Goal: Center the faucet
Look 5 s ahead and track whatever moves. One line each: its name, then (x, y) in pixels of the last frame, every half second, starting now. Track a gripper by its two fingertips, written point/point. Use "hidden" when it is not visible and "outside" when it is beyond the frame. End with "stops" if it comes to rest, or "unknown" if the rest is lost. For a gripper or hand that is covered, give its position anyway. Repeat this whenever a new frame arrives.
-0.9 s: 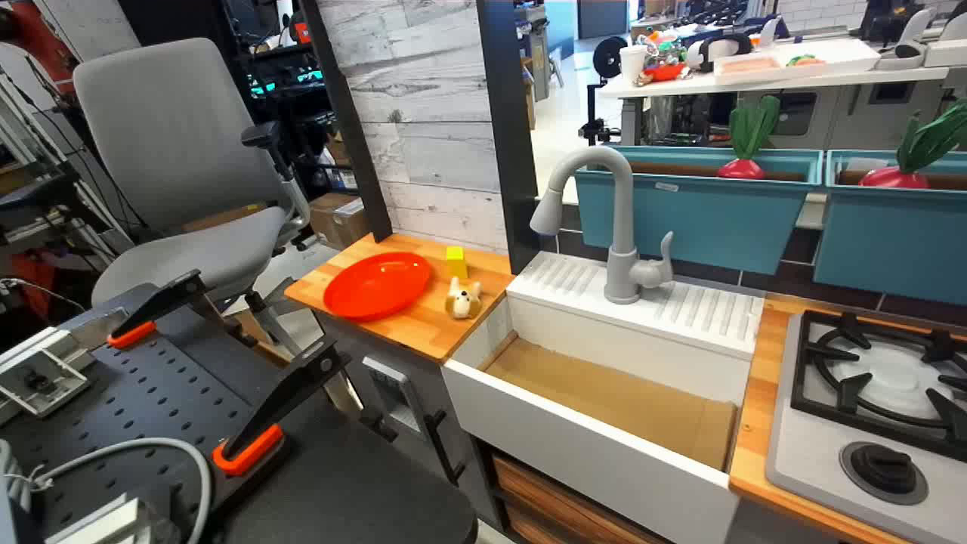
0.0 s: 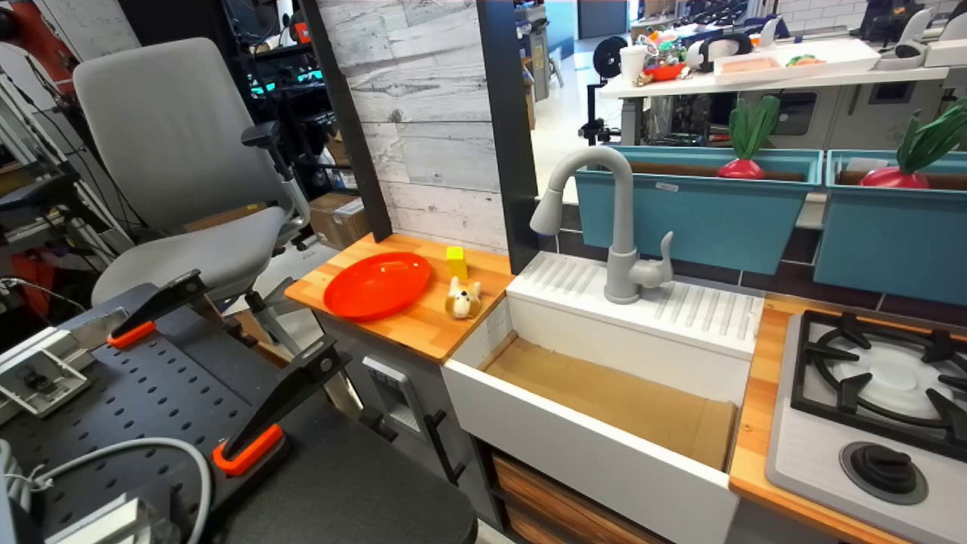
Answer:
gripper: outside outside outside outside outside outside outside (443, 19)/(410, 9) (462, 47)/(428, 35) (502, 104)/(470, 85) (534, 158)/(504, 134)

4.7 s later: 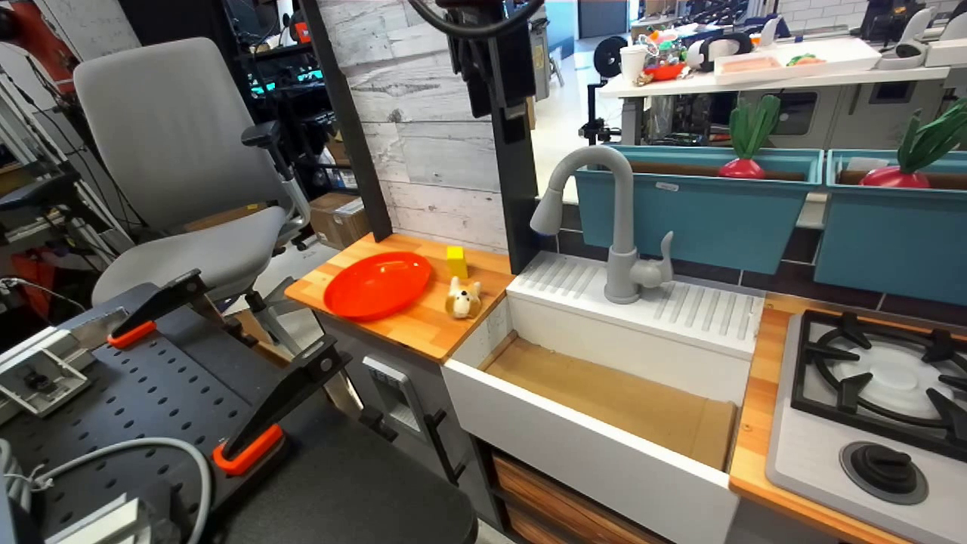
gripper: (515, 142)/(484, 119) (552, 165)/(522, 140) (568, 186)/(540, 160) (576, 198)/(560, 182) (570, 196)/(563, 189) (584, 203)/(570, 198) (600, 207)/(583, 204) (629, 206)/(588, 207) (652, 210)/(575, 210) (602, 202)/(537, 195) unknown

